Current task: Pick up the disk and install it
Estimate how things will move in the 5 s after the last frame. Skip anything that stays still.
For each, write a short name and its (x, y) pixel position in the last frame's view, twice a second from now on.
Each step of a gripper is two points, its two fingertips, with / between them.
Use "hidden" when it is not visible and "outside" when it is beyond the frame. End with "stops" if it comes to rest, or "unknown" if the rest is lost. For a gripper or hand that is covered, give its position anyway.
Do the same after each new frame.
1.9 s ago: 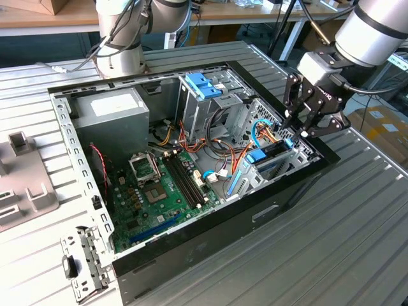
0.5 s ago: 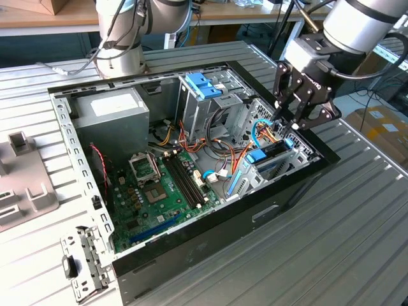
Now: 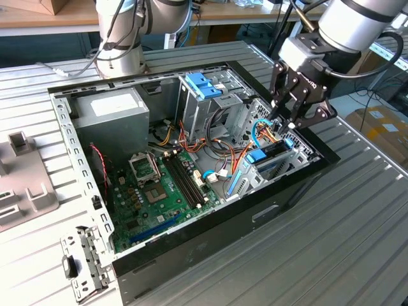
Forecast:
gripper: (275, 117)/(285, 130) (274, 118)/(284, 131) (274, 119)/(284, 131) (277, 125)/(279, 127) (275, 126)/(277, 129) (271, 130)/(273, 132) (270, 131)/(272, 133) (269, 132)/(271, 134) (269, 133)/(271, 136) (269, 134)/(271, 137) (272, 139)/(274, 141)

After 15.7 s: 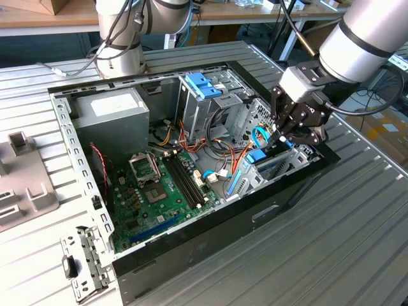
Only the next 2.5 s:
gripper: (276, 140)/(276, 141) (275, 142)/(276, 142) (276, 141)/(276, 142) (282, 136)/(282, 136) (286, 132)/(286, 132) (288, 130)/(288, 130)

